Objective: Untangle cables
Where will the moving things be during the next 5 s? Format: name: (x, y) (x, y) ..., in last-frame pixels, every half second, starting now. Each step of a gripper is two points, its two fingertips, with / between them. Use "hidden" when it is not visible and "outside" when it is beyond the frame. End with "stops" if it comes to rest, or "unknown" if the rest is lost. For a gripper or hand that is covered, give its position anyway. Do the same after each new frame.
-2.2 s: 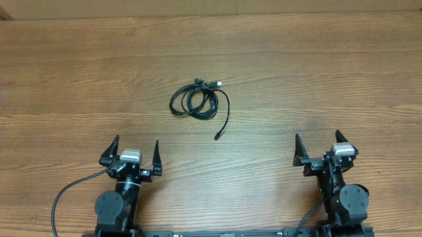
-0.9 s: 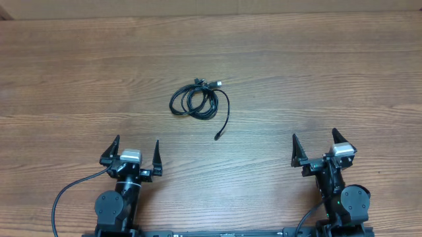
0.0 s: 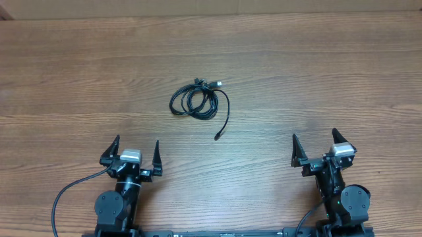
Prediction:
black cable with dark plugs: (196, 100) (196, 100) (196, 100) (196, 100) (196, 100) (196, 100) (196, 100) (197, 100) (200, 101) (203, 102) (206, 104)
black cable with silver plugs: (195, 101) (195, 101) (195, 101) (195, 101) (195, 101) (195, 101) (195, 101) (196, 100) (199, 102) (202, 103) (206, 105)
thin black USB cable: (207, 107) (207, 107) (207, 107) (207, 107) (207, 107) (207, 107) (207, 107) (208, 107) (209, 111) (209, 116) (209, 122)
robot's left gripper: (120, 137)/(157, 141) (119, 140)/(154, 141) (113, 145)/(149, 145) (118, 144)/(154, 142) (127, 130)/(160, 124) (161, 107)/(184, 104) (174, 127)/(188, 117) (180, 115)/(188, 107) (177, 114)/(184, 108) (178, 115)/(187, 109) (185, 105)/(185, 105)
robot's right gripper: (296, 136)/(332, 130) (300, 135)/(335, 134) (302, 127)/(337, 129) (298, 122)/(334, 126) (284, 107)/(316, 109) (283, 106)/(315, 108) (283, 106)/(315, 108) (283, 107)/(315, 109) (282, 107)/(314, 109) (281, 106)/(313, 108) (281, 104)/(313, 105)

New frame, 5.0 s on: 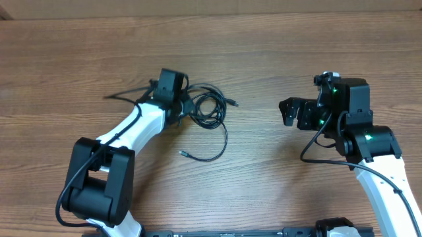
black cable with dark plugs: (206, 104) (220, 91) (232, 92) (234, 92) (231, 92) (235, 95) (235, 96) (254, 87) (300, 65) (292, 56) (286, 49)
black cable with silver plugs: (206, 105) (218, 95) (228, 95) (230, 94) (227, 93) (231, 98) (231, 99) (220, 92) (195, 74) (208, 98) (216, 112)
thin black USB cable: (209, 122) (217, 108) (230, 108) (234, 108) (228, 107) (230, 111) (231, 111) (234, 109) (243, 102) (247, 104) (248, 106)
robot's left gripper: (185, 105)/(185, 105) (217, 74)/(217, 74) (241, 60)/(241, 60) (215, 64)/(215, 64) (218, 63)/(219, 63) (230, 86)/(230, 86) (227, 88)/(227, 88) (183, 86)/(183, 86) (112, 49)/(112, 49) (109, 41)/(109, 41) (136, 54)/(159, 47)
robot's right gripper: (281, 104)/(313, 105) (264, 99)/(290, 99) (252, 103)/(273, 101) (269, 104)/(269, 104) (251, 94)/(266, 93) (243, 94)/(258, 92) (240, 95)/(245, 95) (278, 97)/(278, 97) (354, 39)/(354, 39) (339, 26)/(339, 26) (300, 12)/(300, 12)

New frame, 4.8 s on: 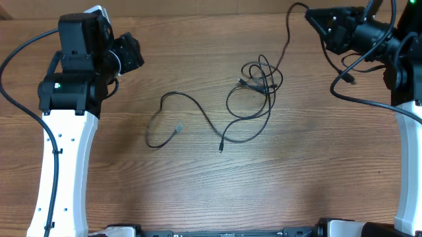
black cable with dark plugs: (288, 51) (284, 46) (283, 45) (283, 45) (283, 45) (278, 45) (248, 70) (239, 74) (236, 69) (231, 61) (229, 58)
black cable with silver plugs: (216, 112) (216, 112) (216, 113) (216, 113) (216, 113) (209, 114) (199, 113) stops
thin black USB cable: (249, 105) (247, 108) (247, 108) (247, 108) (247, 108) (241, 109) (224, 106) stops
robot's left gripper: (118, 53)/(139, 45) (183, 63)/(206, 60) (240, 72)/(258, 74) (240, 70)/(255, 71) (251, 76)/(265, 79) (241, 81)/(241, 81) (198, 47)/(198, 47) (230, 25)/(230, 25) outside outside outside
robot's right gripper: (306, 15)/(306, 15) (297, 12)/(297, 12) (296, 14)/(296, 14) (296, 15)/(296, 15) (296, 14)/(296, 14) (298, 14)/(298, 14) (345, 40)/(353, 44) (302, 43)/(323, 46) (253, 63)/(274, 56) (223, 61)/(243, 47) (215, 57)/(225, 49)

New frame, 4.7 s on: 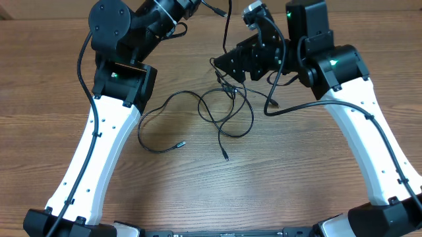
black cable with dark plugs: (229, 58) (228, 58) (227, 58) (226, 59) (228, 64) (238, 65) (272, 28) (376, 61) (396, 95) (400, 116) (395, 127)
robot's left gripper: outside outside outside outside outside (185, 46)/(201, 36) (167, 70)/(187, 61) (147, 88)/(171, 80) (145, 89)/(169, 82) (142, 91)/(169, 83) (139, 92)/(168, 84)
robot's right gripper: (215, 63)/(234, 48) (218, 54)/(222, 50) (219, 55)/(231, 47) (209, 47)/(225, 33) (226, 51)/(226, 51) (258, 16)/(258, 16) outside outside outside (378, 16)/(404, 34) (306, 48)/(333, 58)

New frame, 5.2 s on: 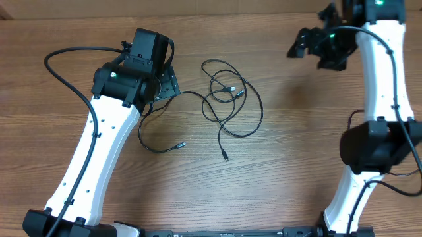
black cable with silver plugs: (204, 111) (204, 111) (204, 111) (204, 111) (204, 109) (210, 95) (240, 94) (255, 97) stops
robot's left gripper: (139, 92)/(168, 84) (131, 101)/(162, 93) (124, 106)/(155, 97) (124, 106)/(155, 97) (124, 105)/(155, 97) (124, 104)/(156, 95) (125, 103)/(156, 94) (125, 101)/(157, 92) (156, 77)/(188, 65) (195, 81)/(219, 68) (211, 83)/(228, 71)
robot's right gripper: (289, 57)/(316, 65) (272, 88)/(297, 93) (258, 108)/(278, 112) (258, 114)/(272, 116) (261, 118)/(261, 118) (254, 40)/(254, 40) outside outside (301, 45)/(320, 56) (297, 64)/(316, 75) (297, 67)/(316, 77)

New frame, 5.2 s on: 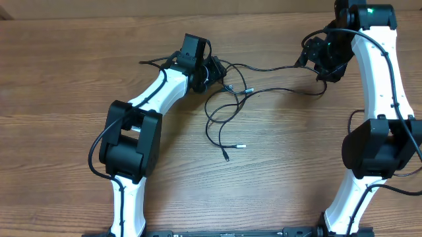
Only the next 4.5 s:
black cable with silver plugs: (255, 97) (255, 97) (255, 97) (250, 98) (243, 100) (238, 102) (233, 104) stops
thin black USB cable: (225, 103) (225, 103) (225, 102) (216, 96) (203, 92) (194, 98) (187, 103) (187, 105) (183, 104) (180, 101)
robot's left gripper: (211, 80)/(224, 70) (208, 78)/(219, 70) (212, 77)/(215, 75) (210, 73)/(210, 73) (183, 42)/(183, 42) (162, 60)/(163, 60) (147, 82)/(147, 82) (146, 85)/(146, 85) (128, 84)/(128, 84) (132, 76)/(132, 76)
robot's right gripper: (297, 67)/(316, 77) (297, 69)/(316, 79) (297, 70)/(316, 80) (297, 71)/(316, 82) (289, 78)/(311, 88) (264, 86)/(286, 94) (264, 89)/(281, 102) (263, 94)/(273, 106) (293, 100)/(293, 100) (273, 85)/(288, 101)

